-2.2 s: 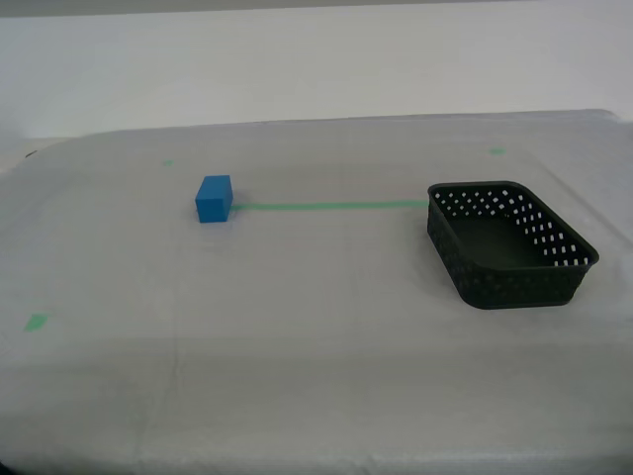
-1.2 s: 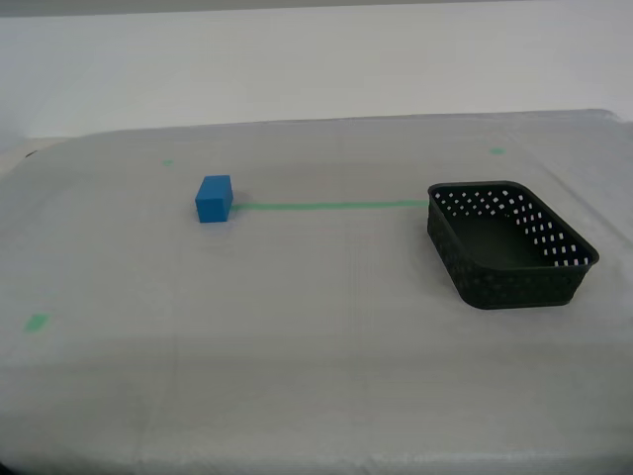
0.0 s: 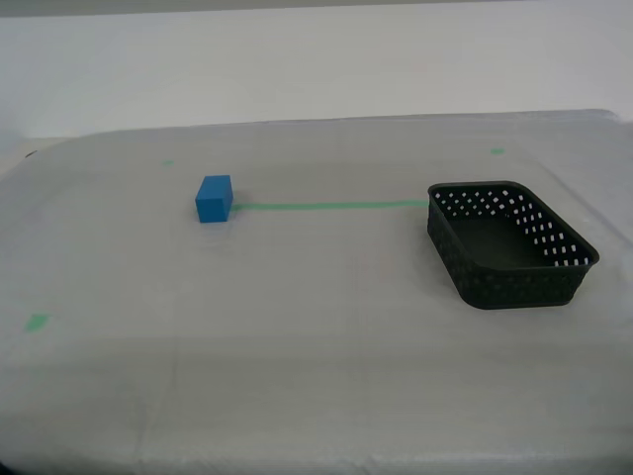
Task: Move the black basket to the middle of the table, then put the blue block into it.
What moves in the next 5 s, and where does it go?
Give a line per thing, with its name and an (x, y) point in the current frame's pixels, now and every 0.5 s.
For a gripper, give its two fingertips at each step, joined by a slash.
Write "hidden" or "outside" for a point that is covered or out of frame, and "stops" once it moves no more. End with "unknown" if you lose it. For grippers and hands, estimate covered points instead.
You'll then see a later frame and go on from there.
right gripper: outside outside outside outside (611, 24)/(631, 27) (590, 91)/(631, 93) (567, 136)/(631, 137) (551, 165)/(618, 165) (536, 192)/(602, 192) (523, 212)/(587, 210) (514, 224)/(575, 223)

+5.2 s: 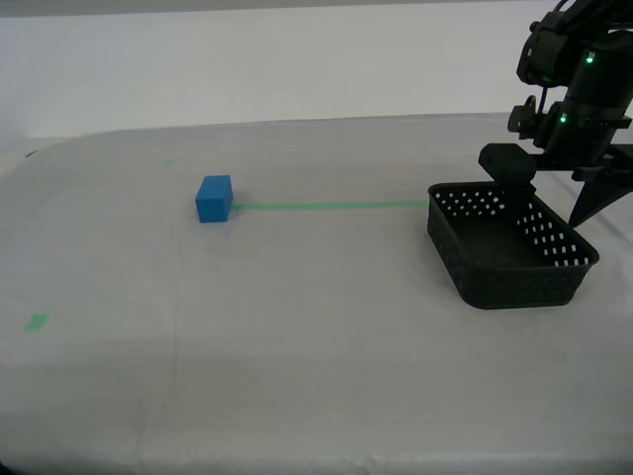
black perforated basket: (510, 246) (510, 246) (510, 246) (510, 246) (510, 246) (509, 245) (507, 229) (509, 179) (509, 131) (497, 115) (447, 104)
right gripper: (511, 228)/(572, 227) (514, 238)/(575, 234) (511, 245)/(570, 240) (521, 241)/(561, 238) (531, 237)/(552, 235) (537, 234)/(543, 233) (536, 216)/(542, 215) (543, 169)/(548, 168) (544, 123)/(549, 122) (531, 113)/(537, 113) (482, 102)/(488, 102)

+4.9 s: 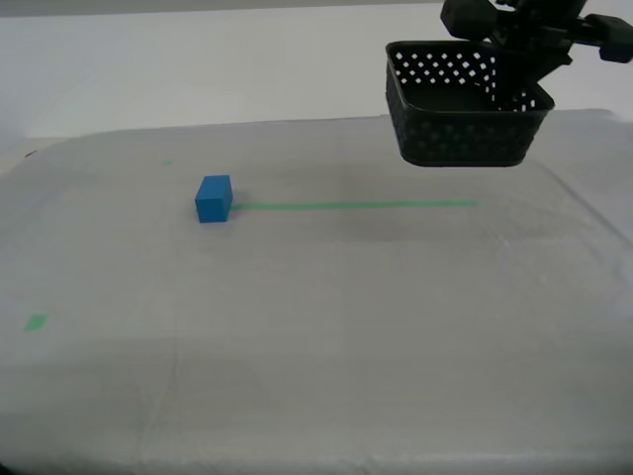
black perforated basket: (465, 104) (399, 104) (359, 133) (354, 152) (351, 169) (354, 182) (355, 188) (357, 190) (358, 193) stops
right gripper: (498, 102)/(504, 102) (438, 102)/(444, 102) (398, 131)/(403, 131) (392, 149)/(397, 149) (390, 165)/(395, 165) (393, 177)/(398, 177) (395, 182)/(400, 182) (397, 184)/(402, 184) (395, 185)/(404, 186) (391, 188)/(407, 188) (376, 188)/(422, 190)

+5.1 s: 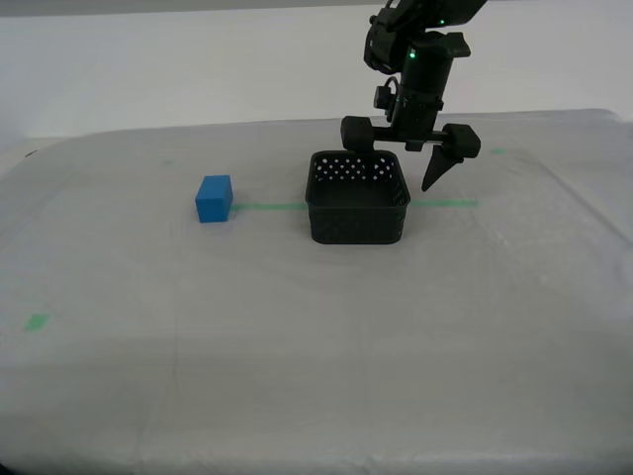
right gripper: (373, 188)/(424, 190) (372, 178)/(425, 180) (376, 135)/(432, 136) (405, 66)/(467, 65) (467, 34)/(531, 31) (552, 26)/(617, 22) (565, 37)/(631, 33) (561, 53)/(631, 50) (559, 58)/(631, 56) stops

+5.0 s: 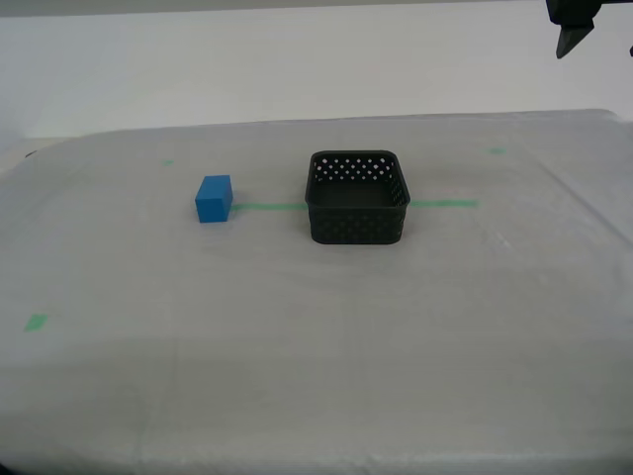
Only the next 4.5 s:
left gripper: outside outside outside outside outside outside outside outside (122, 41)/(128, 39) (148, 49)/(154, 47)

